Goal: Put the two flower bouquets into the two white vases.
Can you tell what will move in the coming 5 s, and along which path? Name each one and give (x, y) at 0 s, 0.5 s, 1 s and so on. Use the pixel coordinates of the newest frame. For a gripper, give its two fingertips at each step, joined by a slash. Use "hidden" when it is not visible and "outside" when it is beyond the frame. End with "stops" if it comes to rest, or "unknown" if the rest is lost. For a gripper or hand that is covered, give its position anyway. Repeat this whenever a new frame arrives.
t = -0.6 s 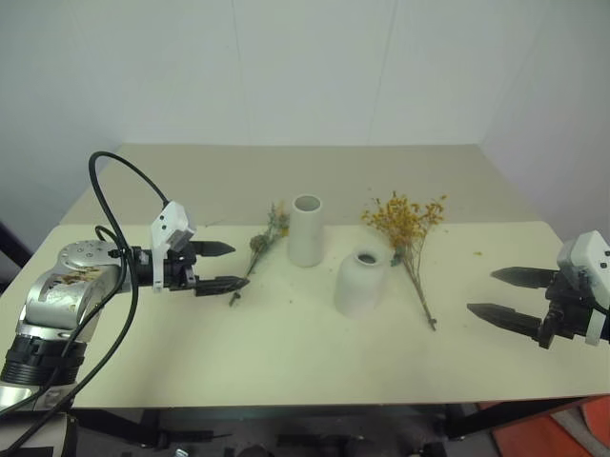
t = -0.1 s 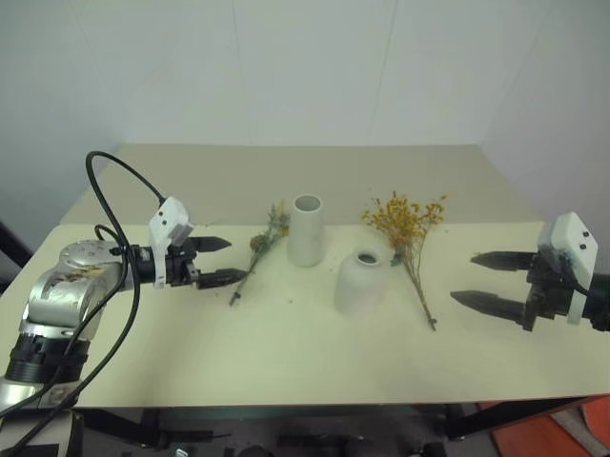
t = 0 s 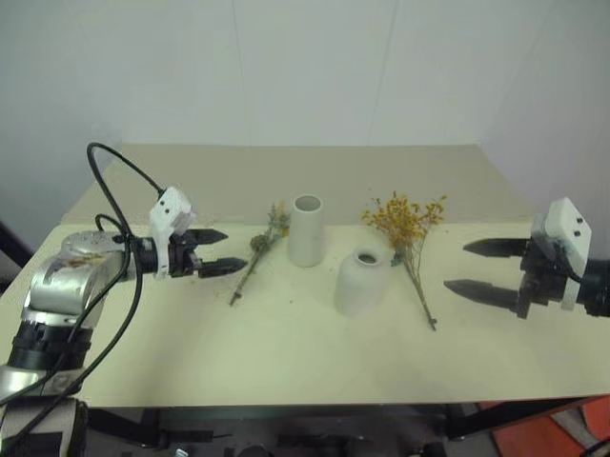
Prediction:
green bouquet with yellow ball flower: (263, 244) (262, 243) (261, 243) (255, 228) (268, 137) (292, 80) (309, 69) (343, 83) (343, 89) (341, 148) (326, 169)
left gripper: (228, 236)/(248, 263) (235, 240)/(251, 263) (241, 245)/(255, 263) (239, 241)/(246, 247) (255, 175)/(261, 180) (286, 132)/(291, 136) (311, 119)/(315, 122) (336, 139)/(340, 142) (333, 143)/(336, 147) (314, 157)/(334, 167) (290, 169)/(318, 189)
right gripper: (463, 248)/(443, 283) (440, 234)/(422, 272) (416, 221)/(401, 261) (408, 214)/(393, 257) (409, 217)/(392, 259) (402, 213)/(383, 247) (393, 202)/(369, 224) (391, 206)/(367, 228) (393, 211)/(369, 233) (396, 213)/(373, 237) (404, 213)/(381, 237)

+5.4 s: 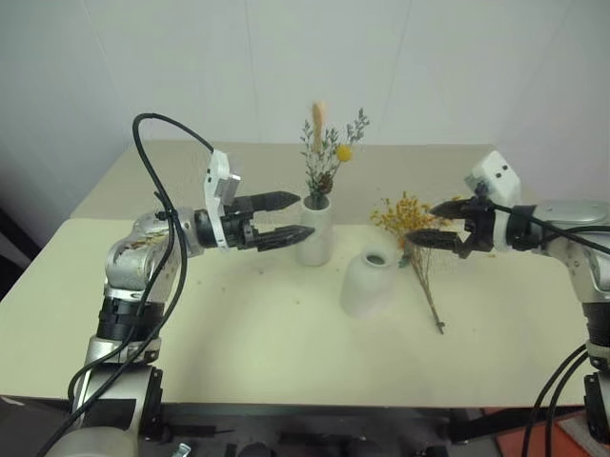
yellow dried flower bouquet: (407, 240) (407, 240) (407, 240) (407, 240) (430, 217) (459, 133) (446, 66) (406, 94) (387, 130) (361, 180) (371, 192)
left gripper: (300, 198)/(315, 229) (332, 212)/(343, 248) (363, 227)/(371, 267) (357, 226)/(366, 265) (355, 224)/(365, 262) (351, 224)/(360, 263) (347, 231)/(355, 268) (342, 237)/(350, 273) (342, 237)/(349, 274) (341, 239)/(347, 276) (335, 238)/(340, 277)
right gripper: (429, 211)/(405, 236) (421, 245)/(407, 262) (413, 279)/(409, 288) (406, 281)/(402, 287) (431, 260)/(427, 265) (435, 198)/(431, 202) (402, 157)/(397, 160) (368, 191)/(364, 194) (363, 212)/(353, 219) (386, 220)/(356, 244) (418, 228)/(390, 256)

